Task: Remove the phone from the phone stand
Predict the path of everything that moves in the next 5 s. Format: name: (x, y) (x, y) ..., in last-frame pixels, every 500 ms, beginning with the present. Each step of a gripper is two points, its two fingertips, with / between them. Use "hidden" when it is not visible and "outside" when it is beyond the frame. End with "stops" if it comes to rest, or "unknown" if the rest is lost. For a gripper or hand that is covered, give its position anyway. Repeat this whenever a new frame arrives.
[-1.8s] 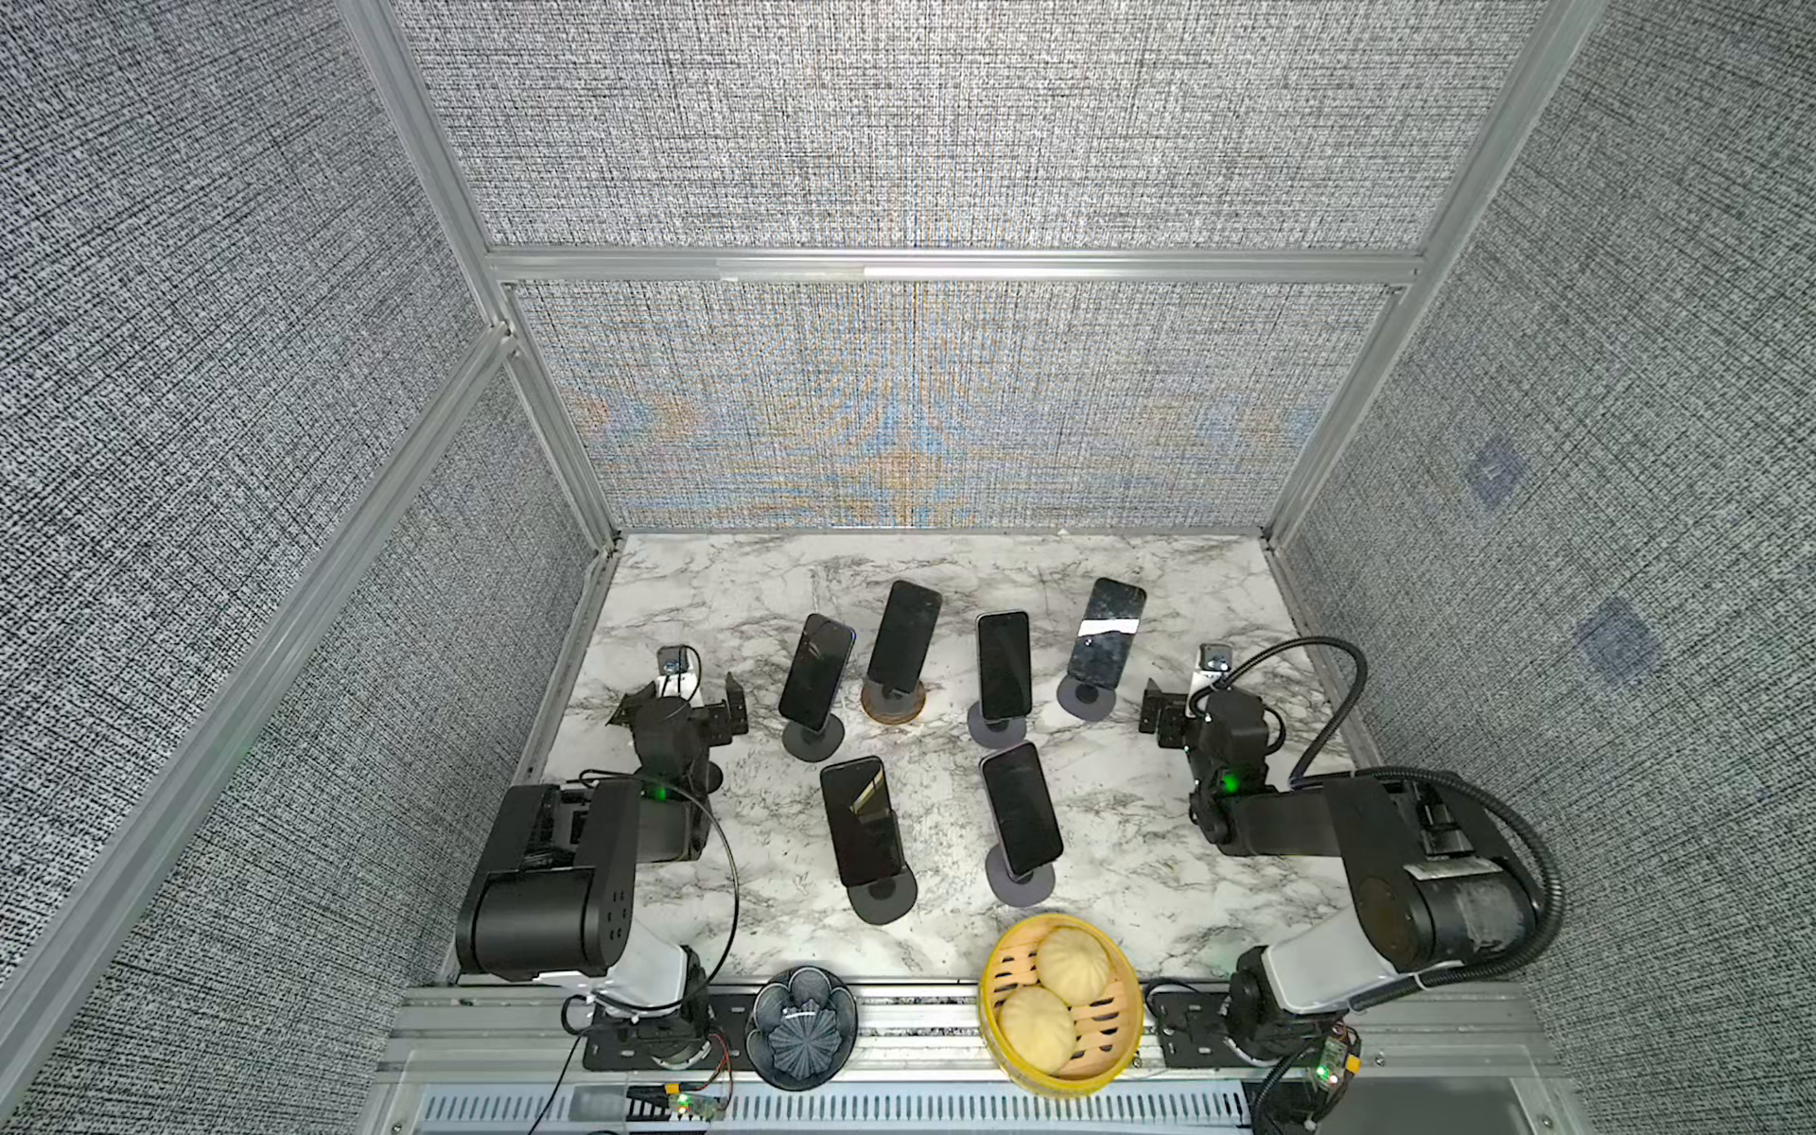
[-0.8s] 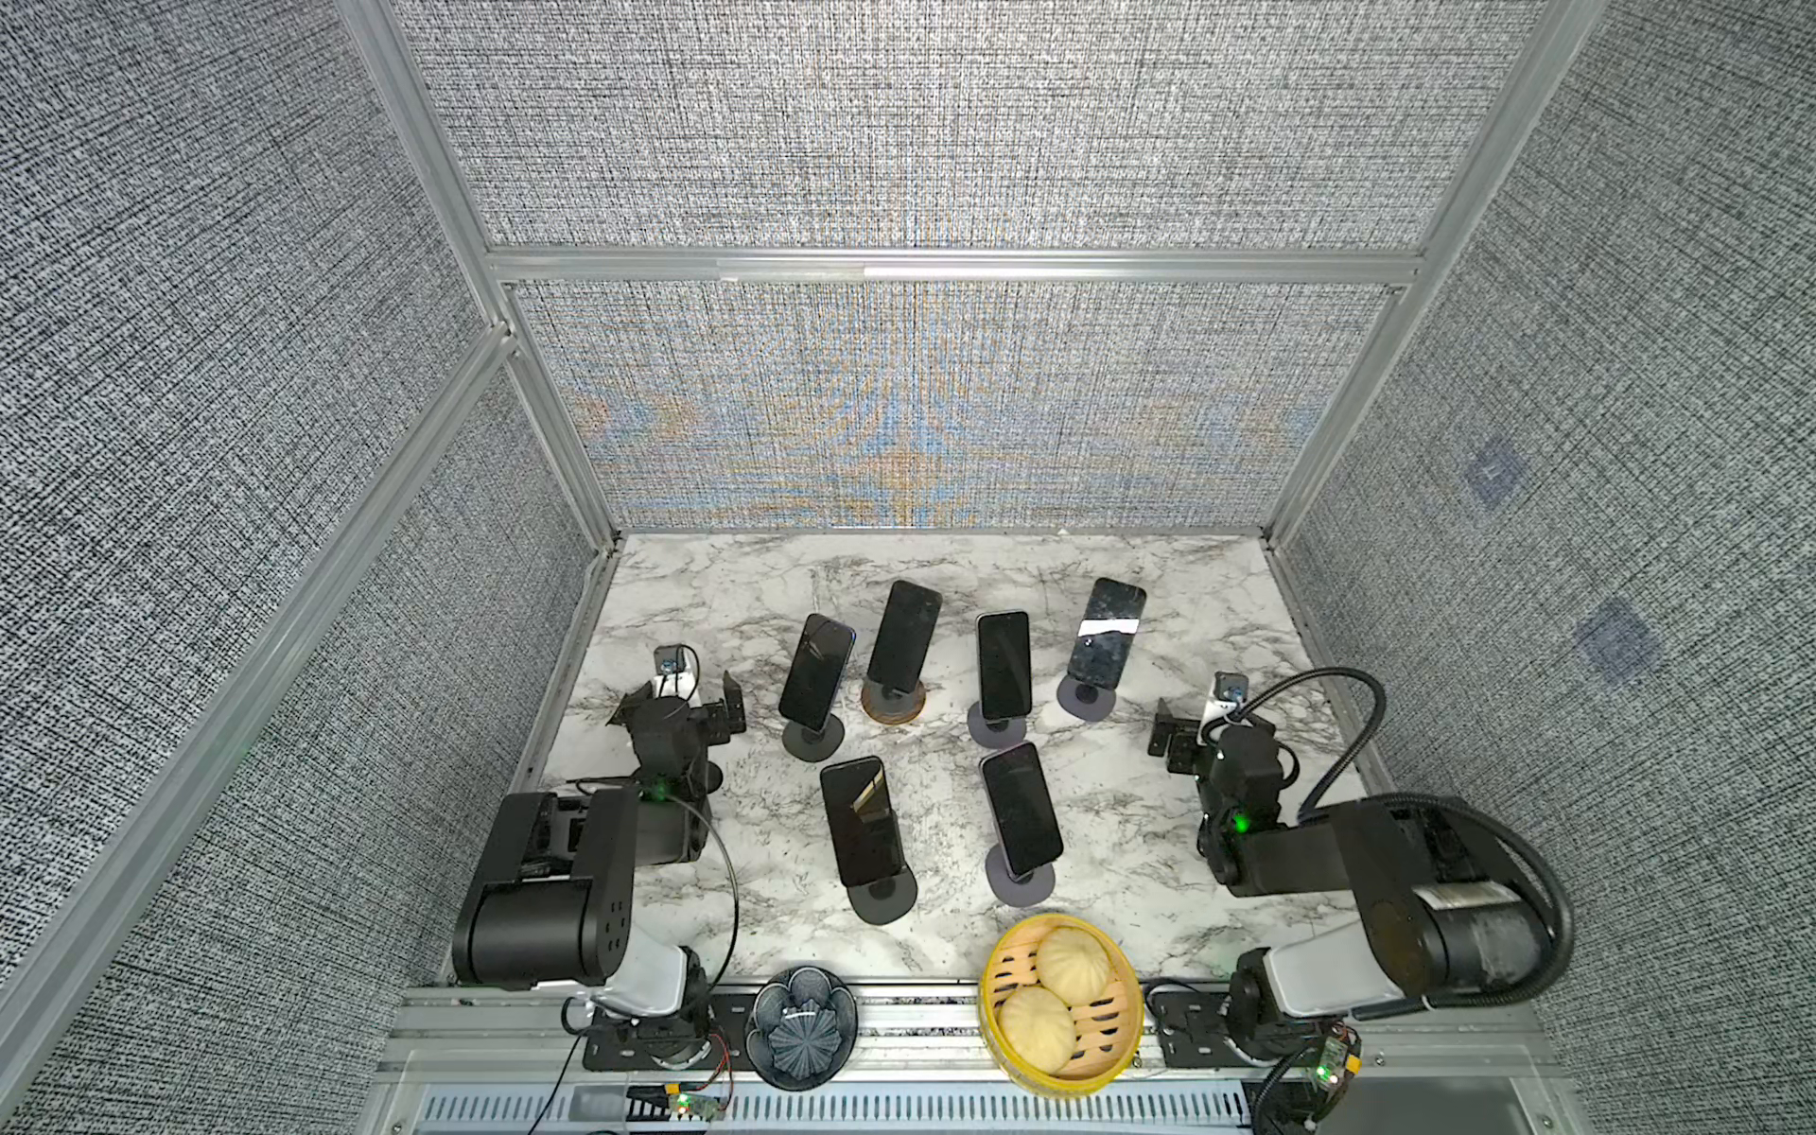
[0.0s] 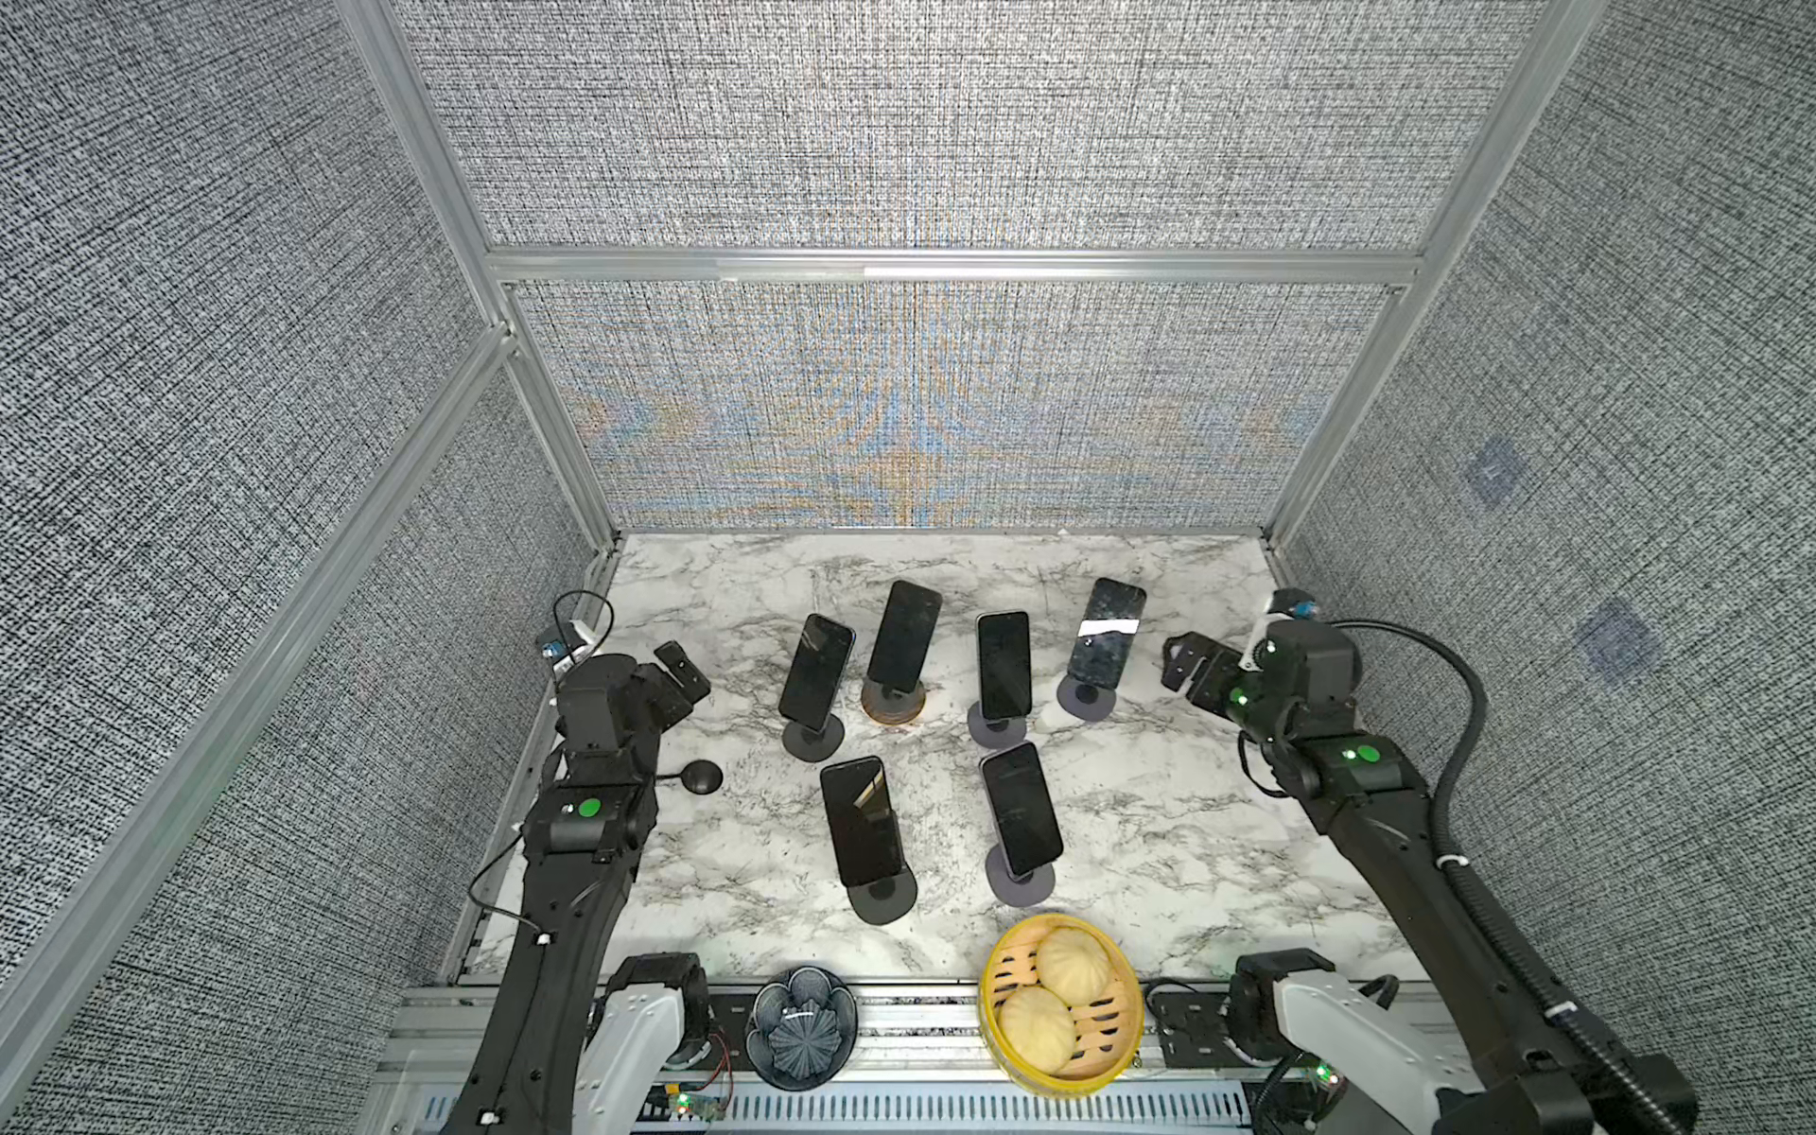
black phone: (1021, 809) (1021, 809) (1021, 809) (1021, 809) (1024, 812) (1024, 812) (1021, 812) (1034, 792) (1047, 773) (1113, 741) (1152, 755)
robot's left gripper: (606, 694)/(675, 646) (629, 706)/(706, 672) (649, 710)/(725, 682) (651, 712)/(727, 685) (653, 712)/(729, 685) (655, 713)/(730, 685) (657, 714)/(731, 686) (661, 714)/(734, 684) (668, 715)/(738, 682) (687, 703)/(749, 663) (694, 705)/(755, 667)
robot's right gripper: (1165, 644)/(1233, 673) (1049, 702)/(1114, 689) (993, 806)/(1055, 765) (981, 816)/(1043, 776) (983, 802)/(1050, 765) (977, 802)/(1042, 764) (975, 801)/(1026, 769) (983, 794)/(1030, 765) (998, 760)/(1048, 735) (1083, 701)/(1138, 695) (1122, 723)/(1177, 730)

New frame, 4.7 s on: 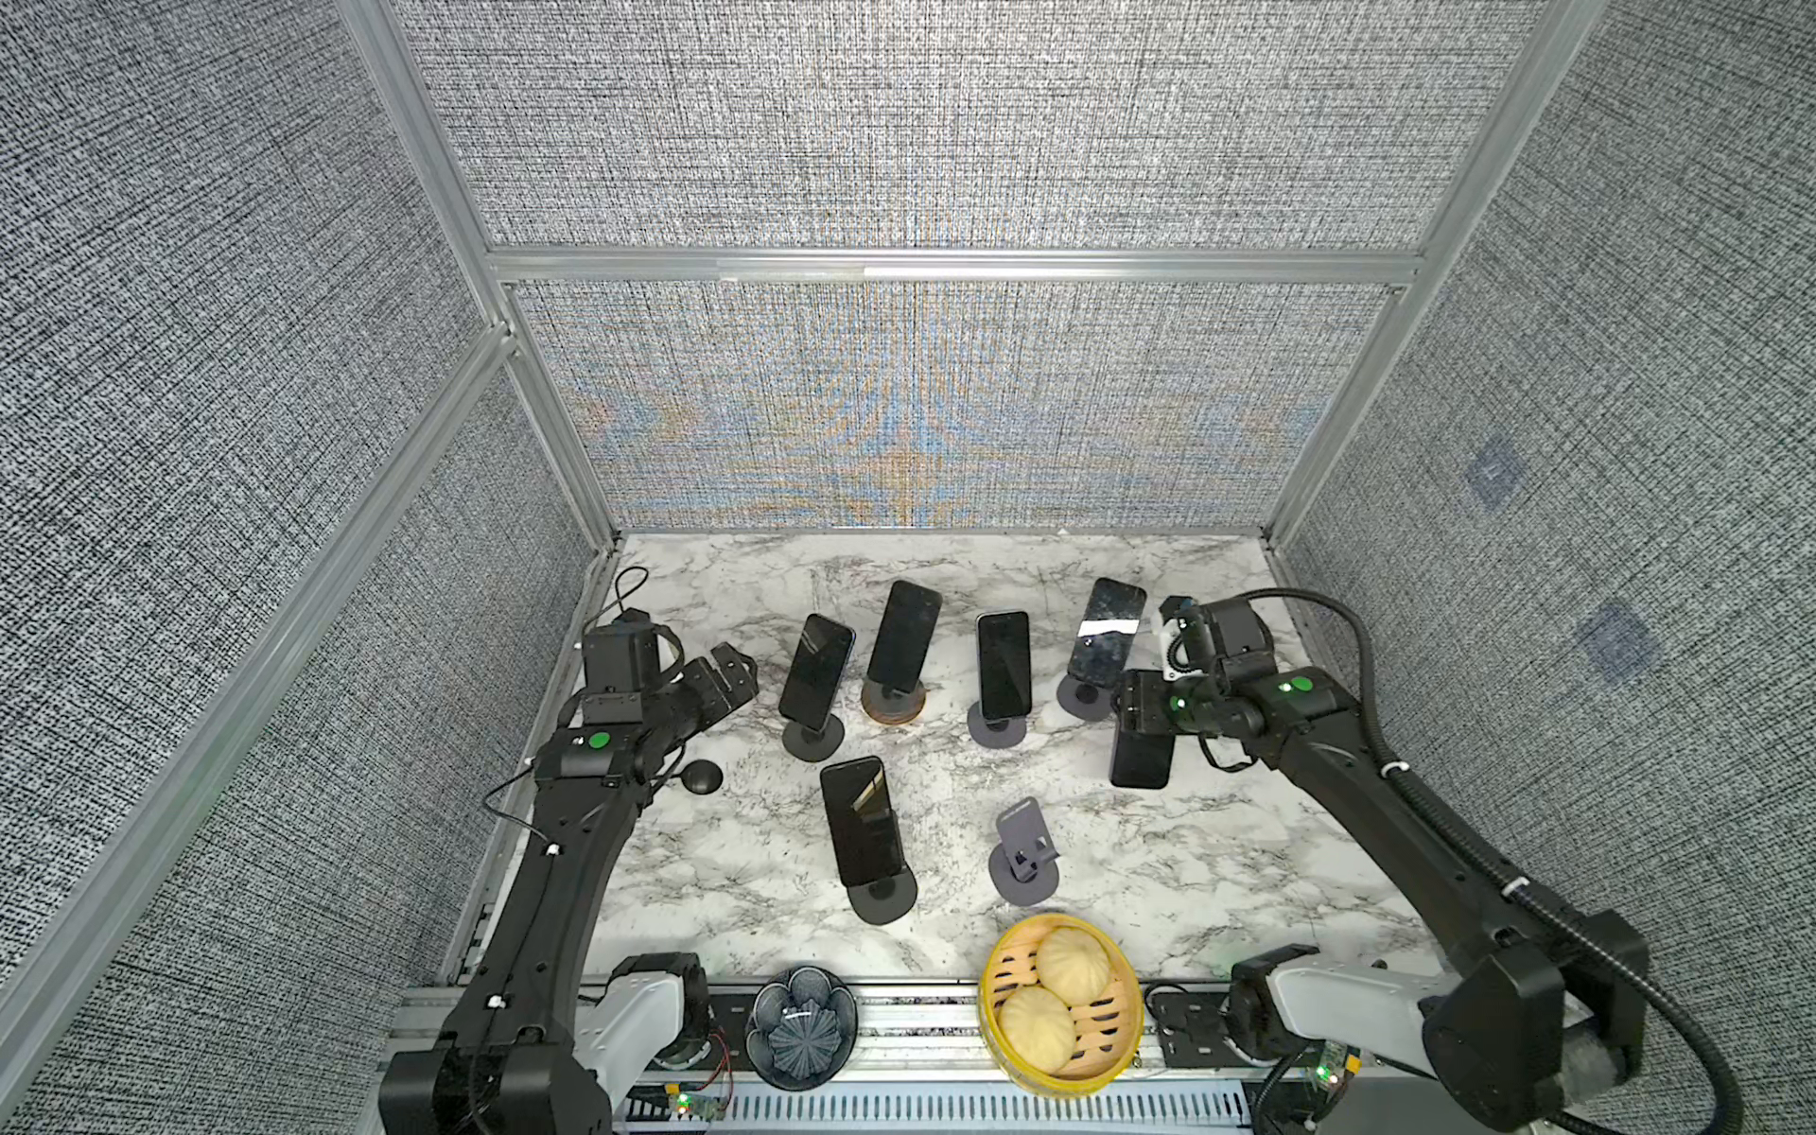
black phone: (1144, 729) (1158, 772) (1158, 797) stops
robot's right gripper: (1113, 701)/(1168, 703) (1130, 743)/(1185, 753) (1132, 764)/(1186, 776) (1134, 770)/(1188, 782) (1134, 769)/(1188, 782) (1133, 769)/(1189, 783) (1141, 739)/(1200, 754) (1115, 687)/(1180, 694) (1037, 683)/(1110, 672) (986, 650)/(1056, 639) (972, 620)/(1040, 613)

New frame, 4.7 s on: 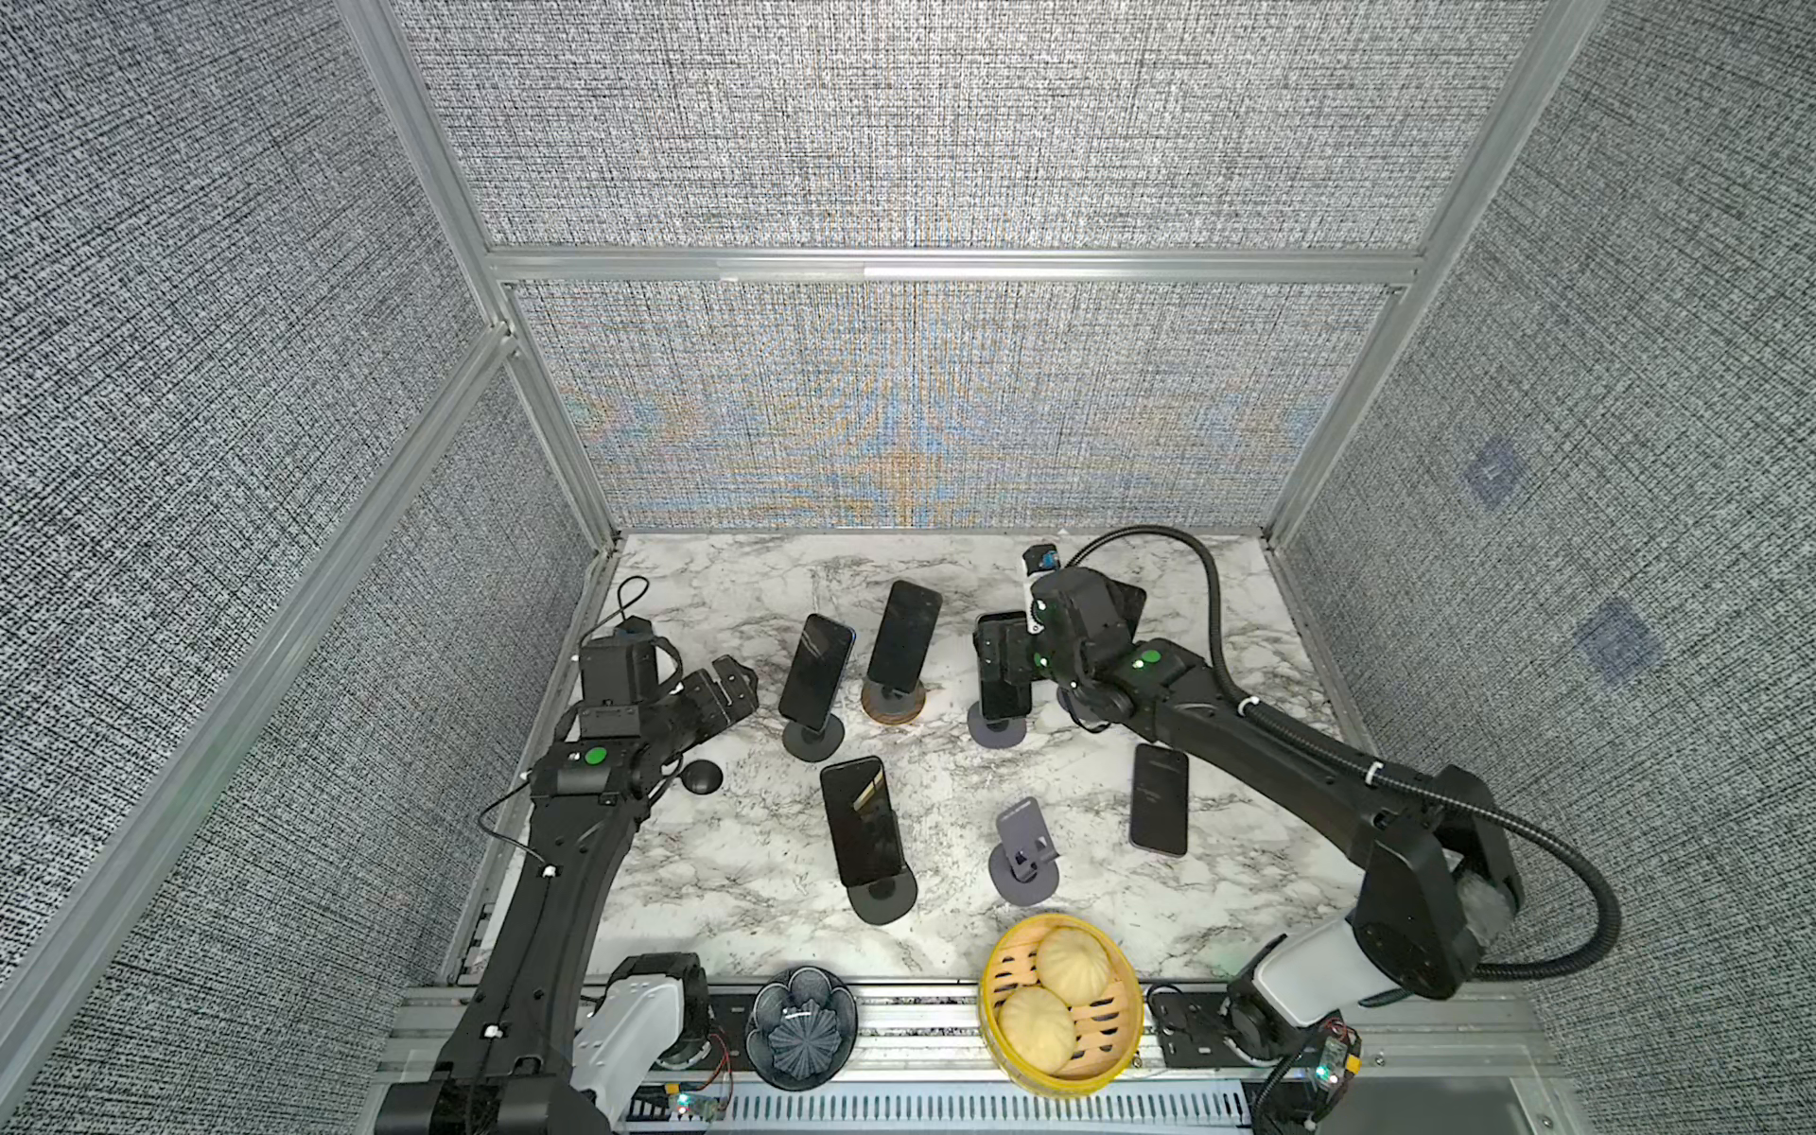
black phone: (1004, 667) (1004, 667) (1004, 667) (1005, 667) (1007, 663) (1016, 645) (1055, 639) (1147, 644) (1218, 684) (1248, 761) (1237, 807)
robot's left gripper: (690, 712)/(753, 676) (686, 712)/(750, 675) (686, 714)/(750, 678) (686, 717)/(750, 680) (686, 717)/(750, 680) (688, 725)/(751, 688) (689, 723)/(752, 686) (690, 696)/(754, 660) (689, 694)/(754, 661) (705, 702)/(769, 671) (737, 724)/(793, 693)
robot's right gripper: (976, 636)/(1045, 627) (973, 615)/(1041, 610) (967, 627)/(1028, 622) (969, 637)/(1019, 630) (974, 630)/(1025, 624) (985, 607)/(1038, 600) (1018, 601)/(1072, 596) (1149, 601)/(1206, 608) (1207, 612)/(1264, 628) (1225, 717)/(1285, 731) (1212, 765)/(1270, 778)

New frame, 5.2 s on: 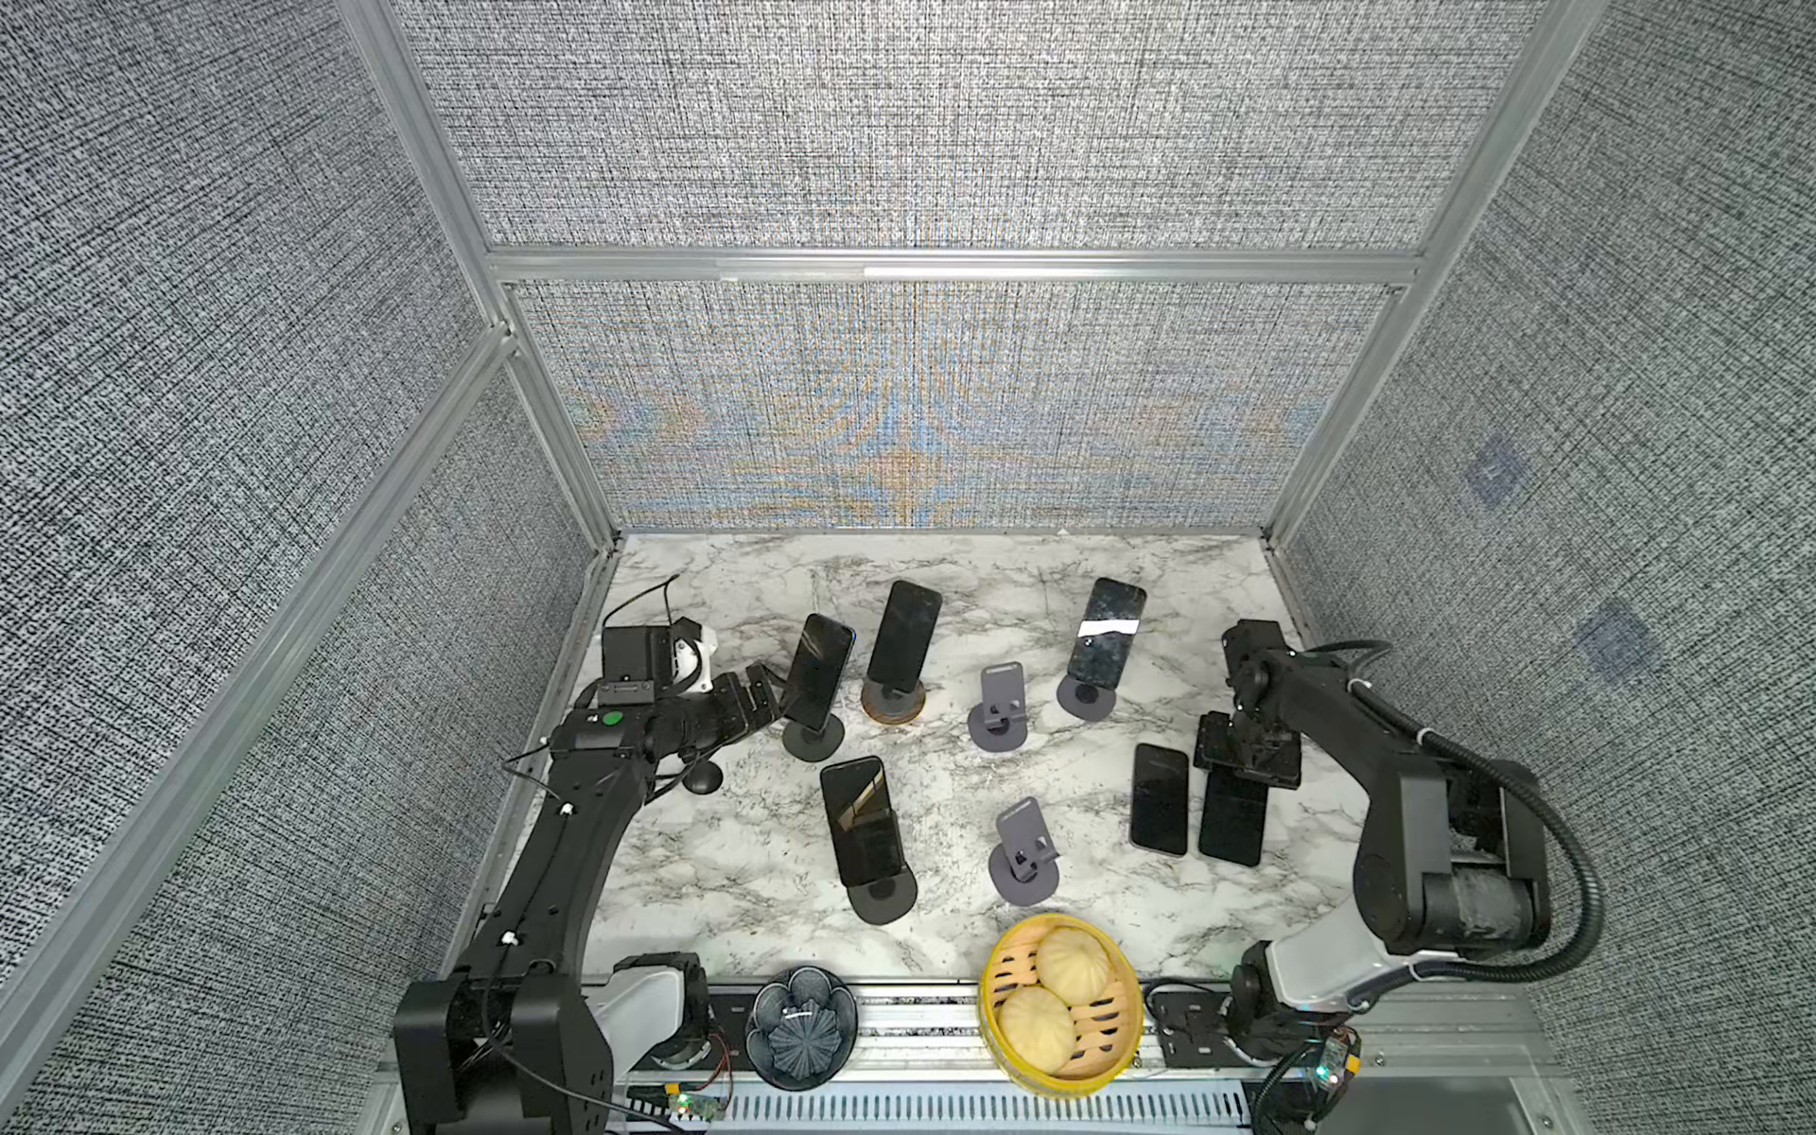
black phone: (1234, 812) (1209, 808) stops
robot's right gripper: (1209, 769)/(1267, 782) (1190, 785)/(1246, 797) (1164, 770)/(1217, 780) (1165, 770)/(1217, 778) (1166, 773)/(1219, 782) (1168, 774)/(1221, 783) (1168, 774)/(1221, 783) (1167, 774)/(1222, 783) (1167, 774)/(1223, 783) (1167, 771)/(1224, 781) (1192, 734)/(1254, 746)

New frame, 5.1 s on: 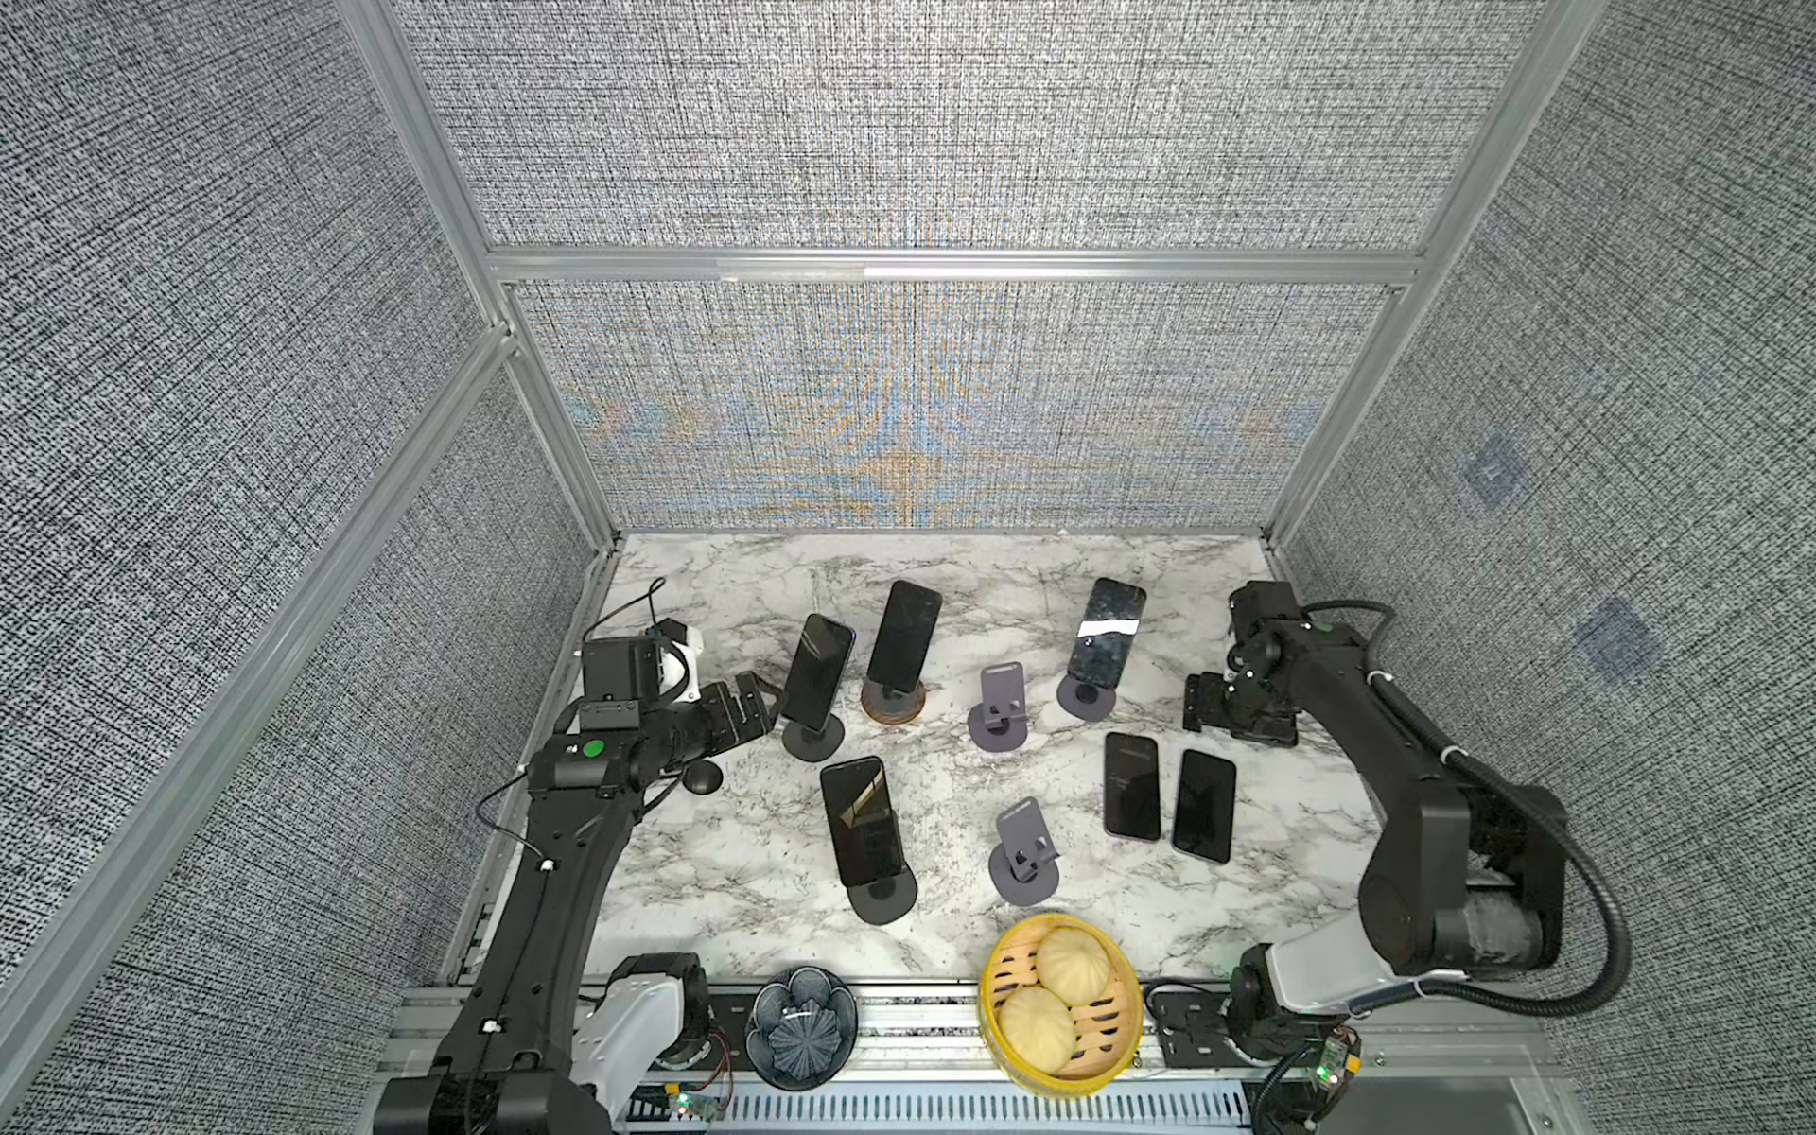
purple-grey phone stand: (999, 709) (999, 709) (999, 709) (999, 709) (999, 709) (999, 709) (999, 709) (999, 709) (1001, 700) (1009, 653) (1128, 563)
robot's left gripper: (720, 722)/(782, 696) (686, 734)/(757, 711) (665, 740)/(741, 717) stops
robot's right gripper: (1187, 724)/(1250, 735) (1081, 704)/(1145, 695) (997, 713)/(1063, 694) (972, 710)/(1031, 690) (977, 711)/(1026, 694) (981, 709)/(1023, 696) (996, 713)/(1046, 699) (967, 708)/(1030, 694) (981, 701)/(1021, 693) (987, 652)/(1027, 644) (1121, 539)/(1166, 541)

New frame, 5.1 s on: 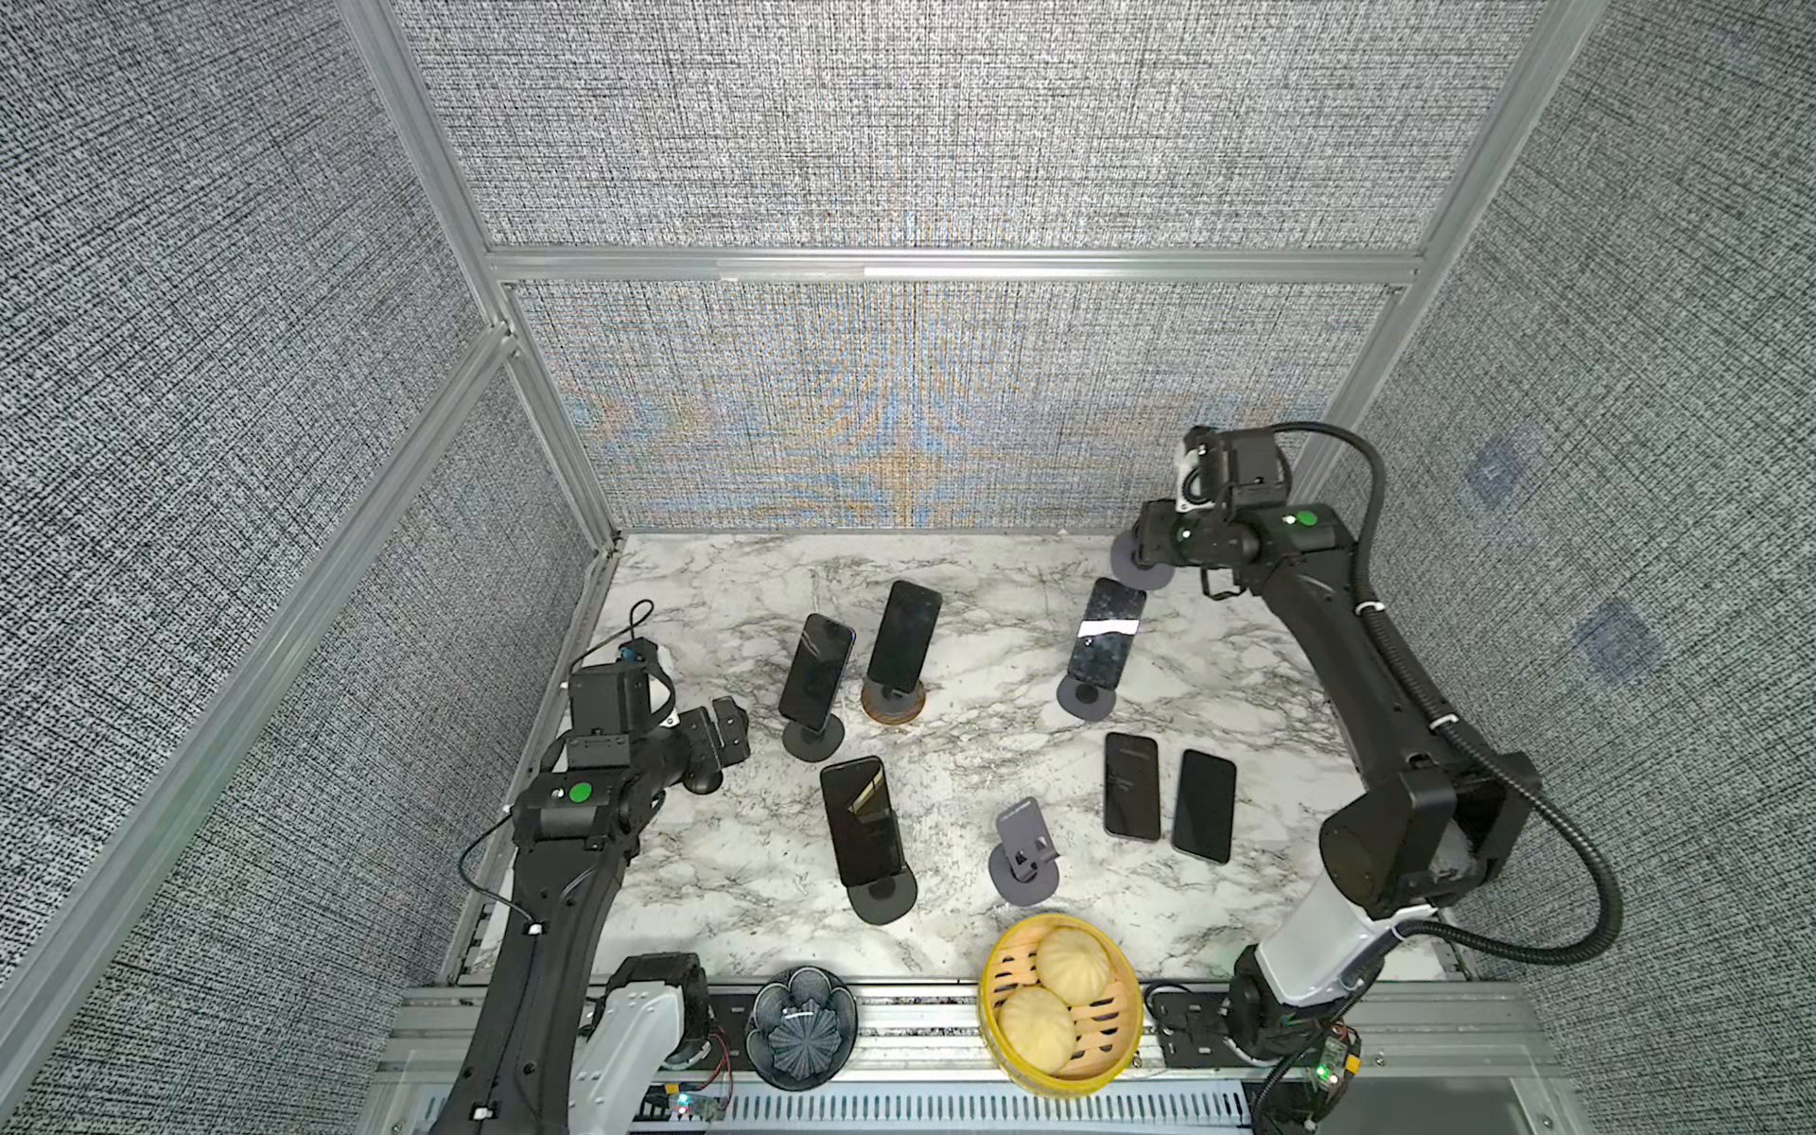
purple-grey phone stand: (1146, 550) (1192, 562) (1175, 593) (1175, 610) stops
robot's right gripper: (1140, 530)/(1185, 534) (1184, 543)/(1226, 552) (1161, 585)/(1199, 590) (1159, 599)/(1204, 602) (1176, 562)/(1238, 572) (1131, 591)/(1202, 610) (1103, 596)/(1173, 619) (1089, 600)/(1156, 623) (1079, 610)/(1144, 631) stops

